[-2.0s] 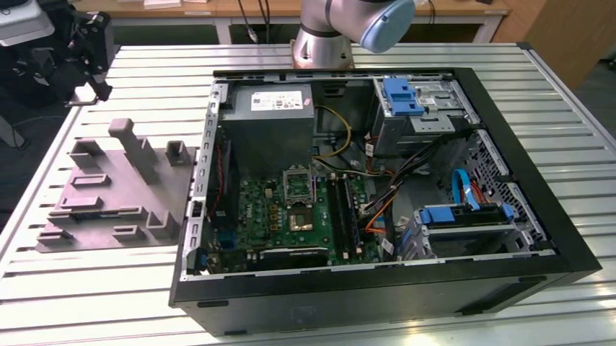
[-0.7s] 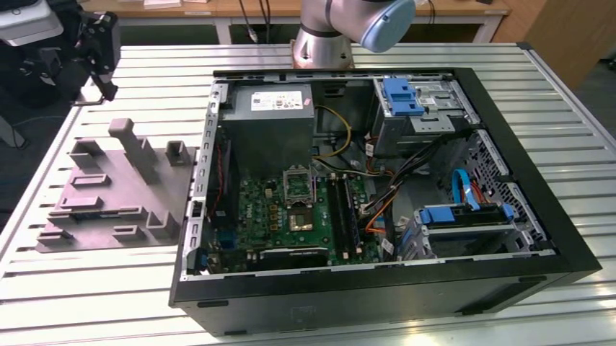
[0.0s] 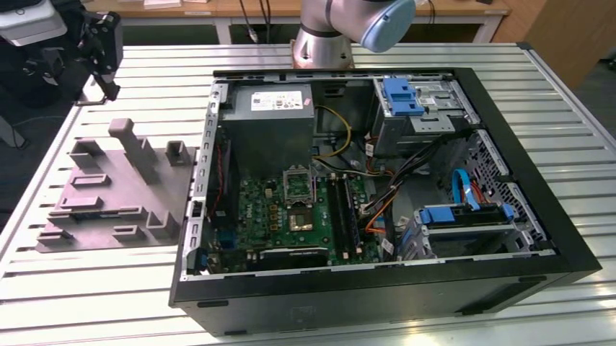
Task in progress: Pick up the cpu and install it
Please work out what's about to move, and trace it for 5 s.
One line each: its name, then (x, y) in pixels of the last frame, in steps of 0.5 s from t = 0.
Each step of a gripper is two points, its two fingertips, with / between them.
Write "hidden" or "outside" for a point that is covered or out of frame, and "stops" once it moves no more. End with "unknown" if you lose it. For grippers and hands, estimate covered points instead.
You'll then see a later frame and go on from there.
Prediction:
square silver CPU: (91, 94) (94, 94) (95, 94) (96, 94) (98, 94) (100, 95) (102, 95) stops
gripper: (113, 101)/(82, 102) (115, 101)/(84, 102) (116, 101)/(85, 102) (117, 100)/(86, 102) (119, 100)/(88, 102) (121, 100)/(90, 102) (124, 100)/(93, 102) stops

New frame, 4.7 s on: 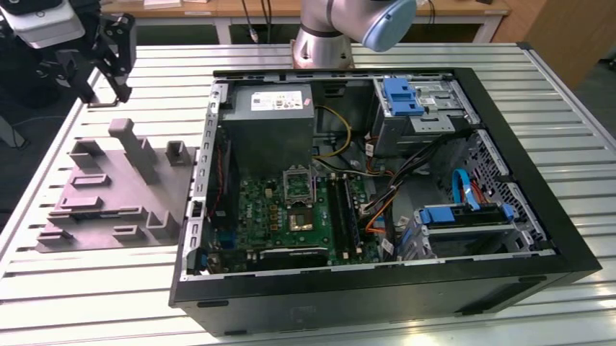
square silver CPU: (104, 95) (108, 95) (112, 95) (115, 95) (118, 95) (121, 95) (123, 95) (125, 95) (127, 95) (129, 95) (133, 95)
gripper: (125, 102)/(94, 104) (128, 102)/(97, 104) (132, 102)/(101, 104) (136, 102)/(105, 104) (139, 102)/(108, 103) (142, 102)/(111, 103) (144, 101)/(113, 103) (145, 101)/(114, 103) (146, 101)/(115, 103) (148, 101)/(117, 103) (152, 101)/(122, 103)

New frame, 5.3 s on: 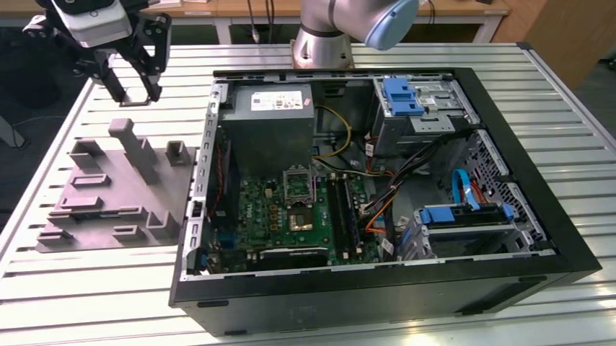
square silver CPU: (136, 95) (139, 95) (142, 95) (146, 95) (149, 95) (151, 95) (154, 95) (156, 95) (158, 95) stops
gripper: (155, 101)/(124, 103) (159, 101)/(129, 102) (163, 101)/(132, 102) (166, 101)/(135, 102) (168, 100)/(138, 102) (171, 100)/(140, 102) (173, 100)/(142, 102) (175, 100)/(144, 102) (177, 100)/(147, 102) stops

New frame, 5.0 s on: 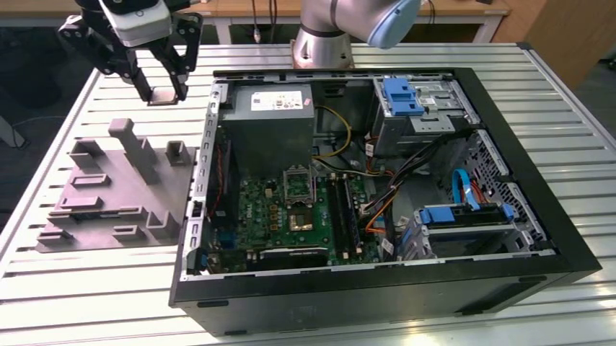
square silver CPU: (163, 95) (165, 95) (168, 95) (170, 95) (172, 95) (175, 95) (177, 95) (179, 95) (182, 95) (185, 95) (189, 96)
gripper: (182, 100)/(151, 101) (184, 100)/(154, 101) (187, 100)/(156, 101) (189, 99)/(158, 101) (191, 99)/(161, 101) (193, 99)/(163, 101) (195, 99)/(165, 101) (198, 99)/(167, 101) (200, 99)/(170, 101) (203, 99)/(173, 100) (207, 99)/(177, 100)

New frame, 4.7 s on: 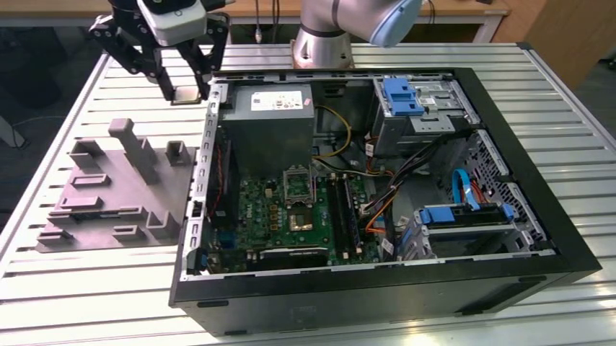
square silver CPU: (187, 95) (190, 96) (194, 97) (197, 99) (217, 99) (235, 98) (254, 98) (272, 98) (290, 98) (299, 100) (305, 101)
gripper: (204, 99)/(174, 100) (209, 99)/(179, 100) (209, 102)/(179, 104) (215, 104)/(185, 105) (233, 103)/(203, 105) (251, 102)/(221, 104) (269, 101)/(239, 103) (287, 101)/(257, 102) (305, 100)/(275, 102) (320, 100)/(290, 101) (322, 105)/(292, 107)

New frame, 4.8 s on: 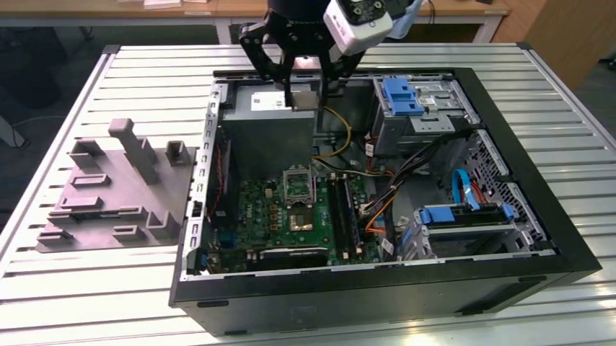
square silver CPU: (305, 101) (305, 102) (305, 103) (305, 104) (305, 105) (305, 112) (305, 118) (305, 123) (305, 129) (305, 135) (304, 140)
gripper: (321, 103)/(292, 104) (322, 106)/(292, 108) (322, 106)/(292, 108) (322, 106)/(292, 108) (322, 107)/(292, 108) (322, 114)/(292, 116) (321, 120)/(292, 122) (321, 125)/(292, 126) (321, 132)/(292, 134) (321, 138)/(292, 139) (320, 143)/(292, 144)

